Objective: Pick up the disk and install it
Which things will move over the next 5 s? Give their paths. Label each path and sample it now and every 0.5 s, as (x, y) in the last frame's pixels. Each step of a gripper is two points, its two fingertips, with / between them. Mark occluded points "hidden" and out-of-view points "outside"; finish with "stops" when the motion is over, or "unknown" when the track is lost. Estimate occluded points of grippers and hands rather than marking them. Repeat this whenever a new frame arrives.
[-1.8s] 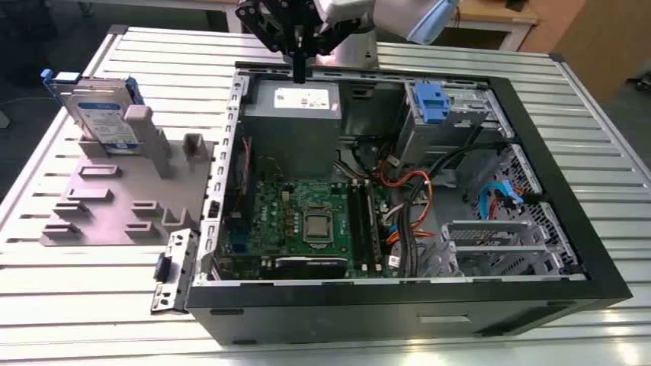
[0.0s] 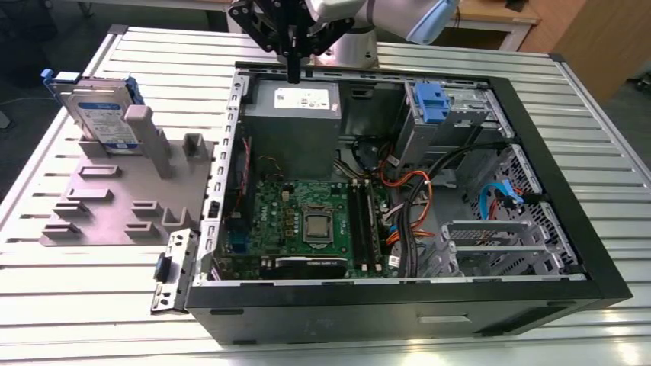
gripper: (298, 80)/(297, 80) (294, 80)/(293, 80) (293, 80)/(292, 80) (291, 80)/(291, 80) (290, 80)/(289, 80) (288, 80)/(288, 80) (287, 80)/(286, 80) (286, 80)/(285, 80) (284, 80)/(283, 80) (278, 81)/(277, 81) (277, 81)/(277, 81)

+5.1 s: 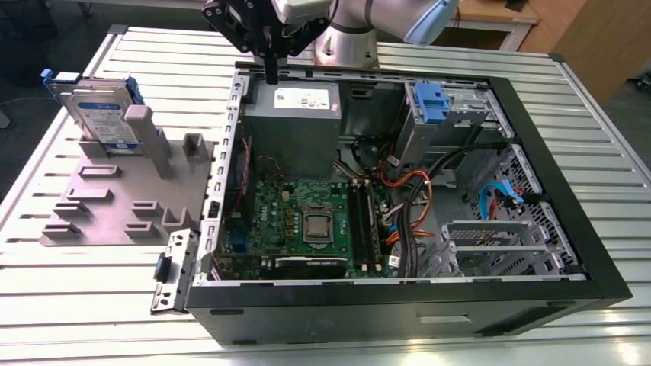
gripper: (277, 81)/(276, 81) (276, 81)/(275, 81) (275, 81)/(274, 81) (273, 81)/(273, 81) (272, 81)/(272, 81) (271, 82)/(270, 82) (271, 82)/(270, 82) (269, 82)/(269, 82) (266, 82)/(265, 82) stops

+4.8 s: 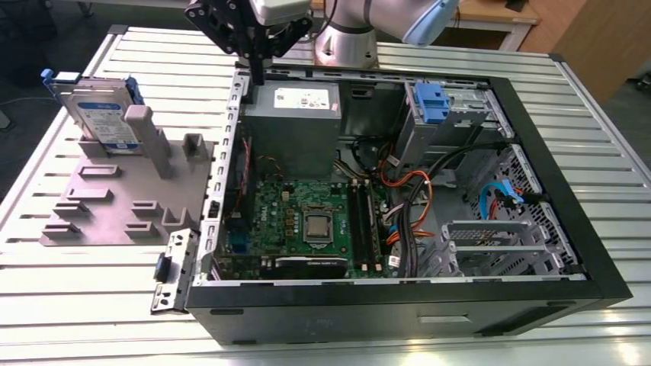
gripper: (263, 82)/(263, 82) (262, 82)/(262, 82) (262, 82)/(261, 82) (261, 82)/(260, 82) (260, 82)/(260, 82) (259, 83)/(259, 83) (251, 84)/(251, 84) (249, 84)/(248, 84) (247, 84)/(247, 84) (246, 84)/(246, 84) (240, 84)/(239, 84)

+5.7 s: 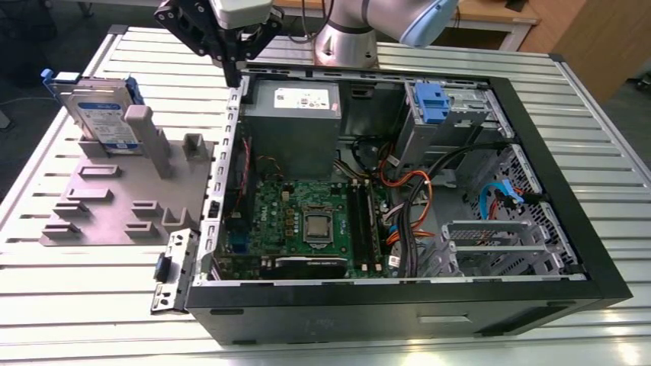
gripper: (239, 84)/(239, 84) (239, 84)/(238, 84) (236, 84)/(236, 84) (230, 84)/(229, 84) (227, 84)/(227, 84) (224, 84)/(224, 84) (224, 84)/(223, 84) (221, 84)/(220, 84) (216, 83)/(216, 83) stops

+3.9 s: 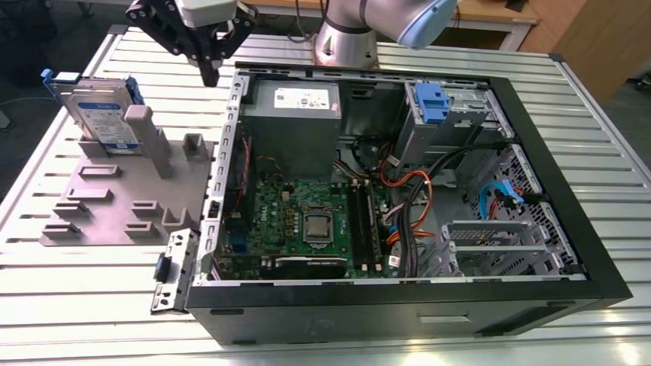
gripper: (217, 83)/(216, 83) (214, 83)/(214, 83) (213, 83)/(213, 83) (213, 83)/(213, 83) (213, 83)/(212, 83) (209, 83)/(208, 83) (208, 83)/(207, 83) (207, 83)/(206, 83) (204, 83)/(204, 83) (199, 83)/(199, 83) (191, 83)/(191, 83)

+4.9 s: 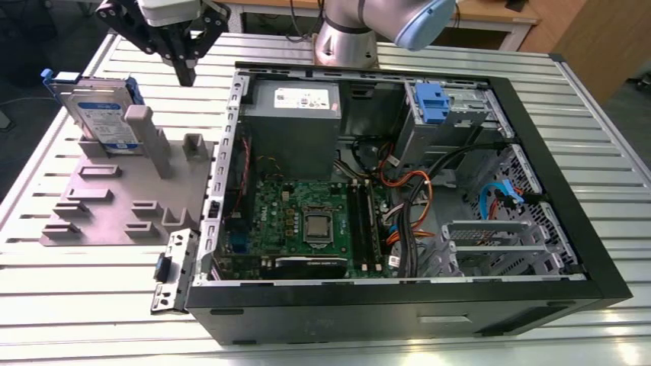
gripper: (193, 83)/(193, 83) (184, 82)/(183, 81) (182, 81)/(182, 81) (182, 81)/(181, 81) (180, 81)/(180, 81) (179, 81)/(178, 81) stops

